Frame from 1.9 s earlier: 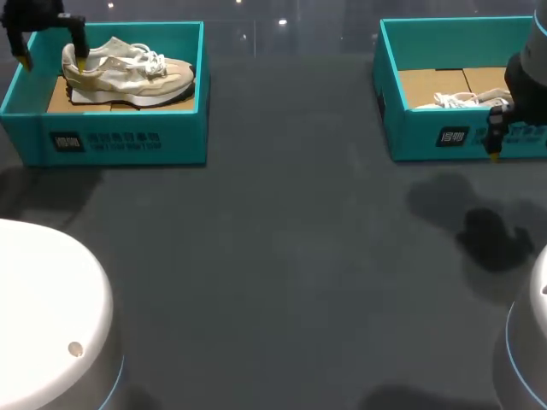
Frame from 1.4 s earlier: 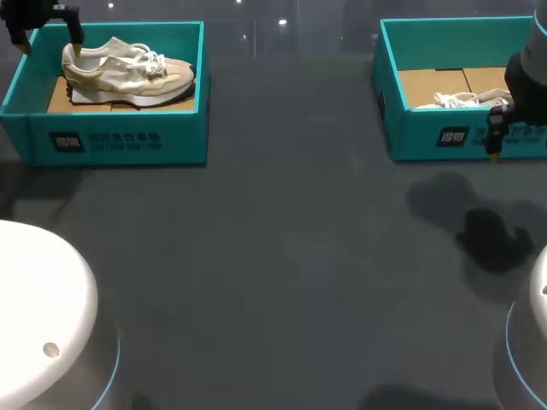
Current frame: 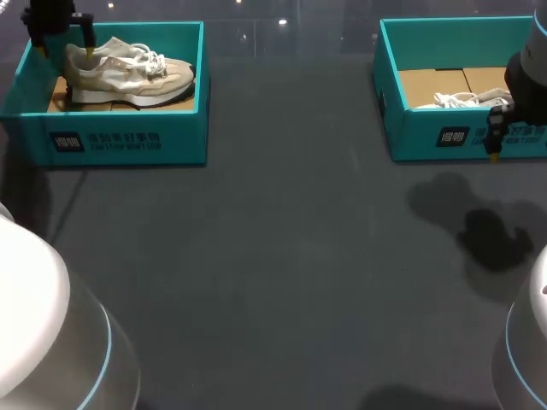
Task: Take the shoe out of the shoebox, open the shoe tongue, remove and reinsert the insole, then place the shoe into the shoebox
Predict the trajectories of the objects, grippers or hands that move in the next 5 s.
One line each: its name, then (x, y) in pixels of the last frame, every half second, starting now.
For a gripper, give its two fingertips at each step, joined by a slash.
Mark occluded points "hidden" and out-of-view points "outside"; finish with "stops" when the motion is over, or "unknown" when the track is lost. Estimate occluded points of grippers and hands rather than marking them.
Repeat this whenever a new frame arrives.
beige and white sneaker: (127, 75) (127, 75) (127, 75) (127, 73) (127, 70) (123, 63) (111, 46) (102, 21) (94, 2) (96, 2) (108, 13)
robot's left gripper: (86, 56)/(48, 55) (85, 64)/(52, 64) (84, 71)/(56, 71) (84, 78)/(58, 78) (77, 77)/(63, 78) (69, 73)/(62, 74) (56, 54)/(49, 55) (43, 26)/(35, 26) (30, 3)/(21, 3) (26, 5)/(17, 5) (26, 21)/(15, 20)

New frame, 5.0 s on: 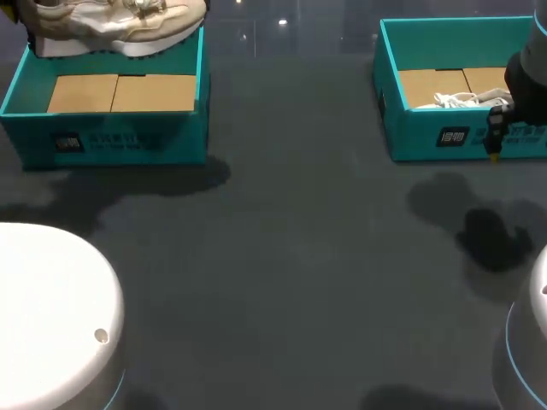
beige and white sneaker: (108, 13) (129, 51) (145, 80) (171, 116) (212, 164) (243, 196) (269, 219) (290, 239) (312, 256) (326, 261) (330, 264)
robot's left gripper: (26, 21)/(15, 20) (34, 50)/(23, 49) (56, 93)/(44, 93) (82, 126)/(71, 126) (121, 173)/(110, 172) (142, 188)/(132, 186) (183, 219)/(173, 218) (201, 234)/(191, 232) (231, 242)/(222, 241) (246, 250)/(237, 249) (251, 253)/(242, 252)

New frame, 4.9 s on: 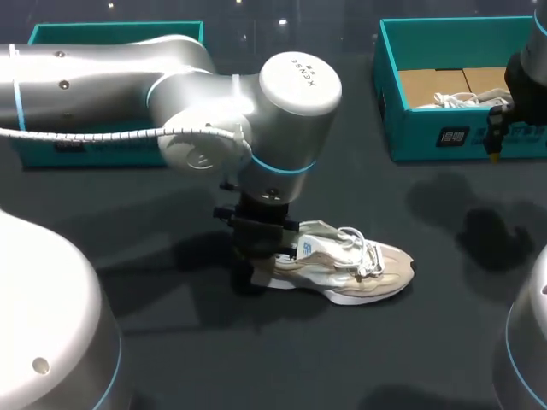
robot's left gripper: (250, 253)/(241, 251) (253, 255)/(242, 253) (276, 247)/(234, 243) (250, 225)/(198, 232) (230, 229)/(178, 241) (207, 219)/(161, 248) (204, 223)/(169, 260) (194, 225)/(169, 268) (201, 235)/(190, 278) (197, 237)/(187, 280) (205, 237)/(200, 276)

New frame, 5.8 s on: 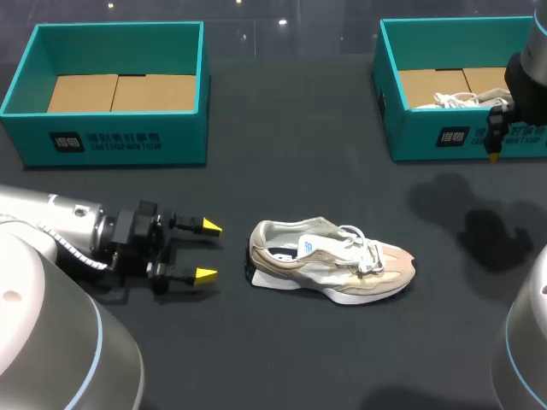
robot's left gripper: (220, 236)/(215, 274) (235, 235)/(232, 271) (250, 237)/(245, 272) (259, 238)/(254, 273) (268, 239)/(261, 274) (274, 239)/(268, 274) (286, 243)/(277, 278) (294, 246)/(284, 281) (291, 247)/(284, 280) (286, 248)/(282, 281) (285, 248)/(281, 281)

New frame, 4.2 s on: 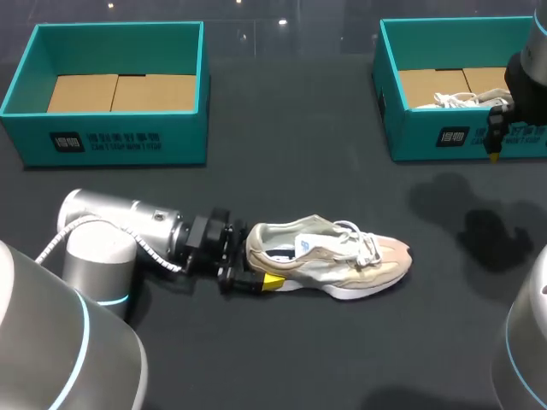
robot's right gripper: (493, 159)/(544, 150) (493, 159)/(544, 150) (479, 163)/(530, 154) (418, 180)/(471, 168) (401, 187)/(454, 175) (363, 198)/(418, 189) (312, 213)/(366, 208) (299, 217)/(352, 213) (275, 229)/(326, 222) (271, 245)/(320, 234) (280, 251)/(325, 237)

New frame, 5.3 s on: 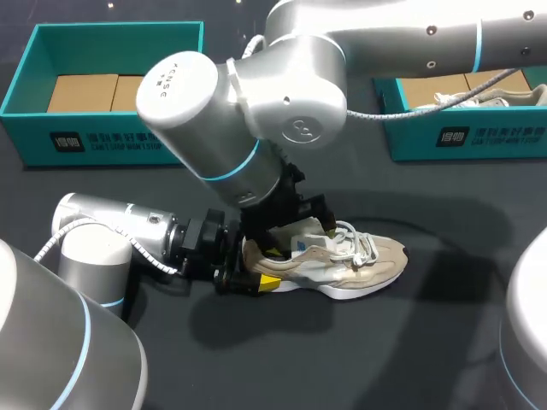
robot's right gripper: (282, 251)/(327, 237) (292, 252)/(335, 238) (297, 257)/(340, 242) (309, 246)/(353, 229) (312, 252)/(348, 241) (324, 244)/(341, 240) (341, 237)/(343, 237) (350, 236)/(352, 236) (372, 241)/(374, 242) (386, 245)/(387, 245) (385, 242)/(405, 244)

